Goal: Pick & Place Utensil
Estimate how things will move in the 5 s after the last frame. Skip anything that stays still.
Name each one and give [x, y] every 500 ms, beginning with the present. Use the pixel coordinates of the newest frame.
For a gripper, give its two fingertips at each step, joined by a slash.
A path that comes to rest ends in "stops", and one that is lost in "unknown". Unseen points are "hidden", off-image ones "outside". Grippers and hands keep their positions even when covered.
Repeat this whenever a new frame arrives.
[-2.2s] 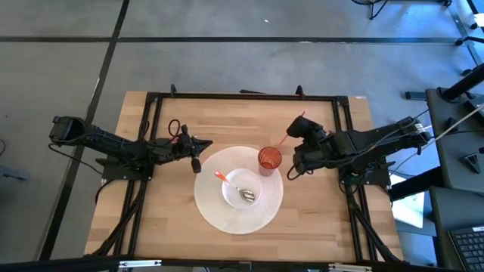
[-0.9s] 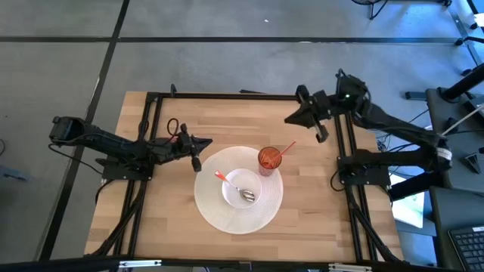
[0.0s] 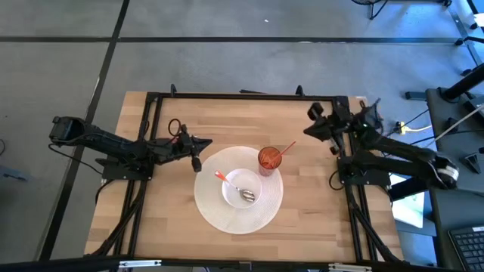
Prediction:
pink-handled fork: [180, 138] [180, 138] hidden [180, 138] [180, 138] [180, 138] [180, 138] [179, 139] [178, 140] hidden [234, 153]
robot's left gripper: [213, 141]/[213, 141] [212, 141]/[213, 141] [209, 134]/[209, 134] [195, 123]/[195, 123] [176, 138]/[178, 144] [182, 140]/[183, 148] [183, 138]/[185, 145] [184, 140]/[184, 142] [187, 137]/[187, 138] [216, 130]/[216, 131] [240, 157]/[240, 157]
robot's right gripper: [306, 131]/[305, 131] [306, 139]/[306, 139] [302, 147]/[302, 147] [301, 144]/[301, 143] stops

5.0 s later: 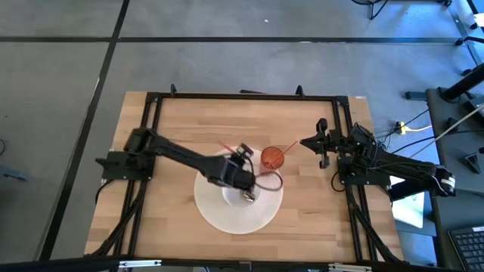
pink-handled fork: [234, 153] [238, 163] [239, 170] [239, 174] [239, 178] stops
robot's left gripper: [240, 157]/[240, 157] [245, 169]/[245, 169] [243, 178]/[243, 178] [241, 183]/[241, 183] [241, 185]/[241, 185] [243, 185]/[240, 185] [215, 161]/[215, 161] [203, 150]/[203, 150] [196, 155]/[196, 155] [190, 153]/[190, 153] [189, 159]/[189, 159]
robot's right gripper: [300, 142]/[300, 141] [300, 144]/[300, 142] [299, 144]/[299, 143] [299, 144]/[299, 143] [299, 144]/[299, 143] [299, 144]/[299, 143] [299, 144]/[299, 143] [299, 144]/[299, 143] [305, 148]/[305, 148] [310, 149]/[309, 149] [309, 156]/[309, 156]

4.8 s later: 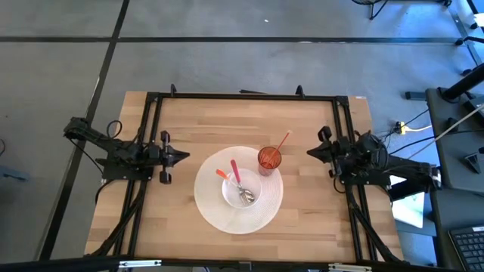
robot's left gripper: [190, 155]/[190, 155] [182, 150]/[182, 150] [181, 149]/[181, 149] [187, 158]/[187, 158] stops

